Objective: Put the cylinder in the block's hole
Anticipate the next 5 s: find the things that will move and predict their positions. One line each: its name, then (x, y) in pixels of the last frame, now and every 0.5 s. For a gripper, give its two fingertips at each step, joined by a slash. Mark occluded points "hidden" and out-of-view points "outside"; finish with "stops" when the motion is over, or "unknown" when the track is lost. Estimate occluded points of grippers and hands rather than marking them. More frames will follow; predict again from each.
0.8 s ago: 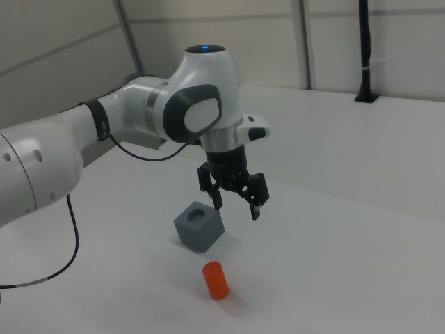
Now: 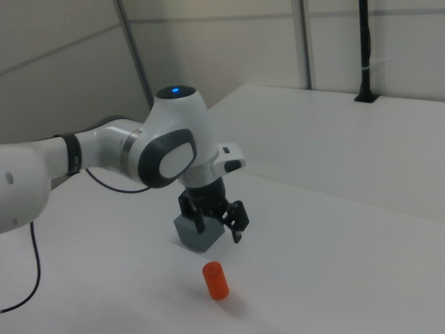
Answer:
orange cylinder: (216, 280) (216, 280) (216, 280) (217, 280) (217, 273) (208, 237) (205, 216) (201, 209) (196, 208) stops
gripper: (238, 240)/(204, 231) (224, 258)/(190, 251) (228, 271)/(195, 267) (225, 274)/(205, 272) (225, 270)/(207, 268) (216, 227)/(199, 224) (212, 206)/(197, 202) (200, 199)/(185, 195) (197, 200)/(182, 196) (203, 188)/(176, 182) (214, 179)/(184, 173)

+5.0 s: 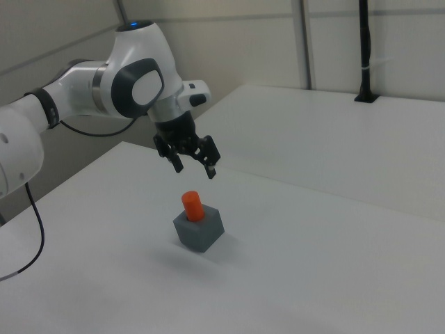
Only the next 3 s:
gripper: (212, 177)/(182, 172) (243, 209)/(209, 202) (244, 217)/(211, 209) (245, 219)/(212, 211) (248, 220)/(214, 212) stops

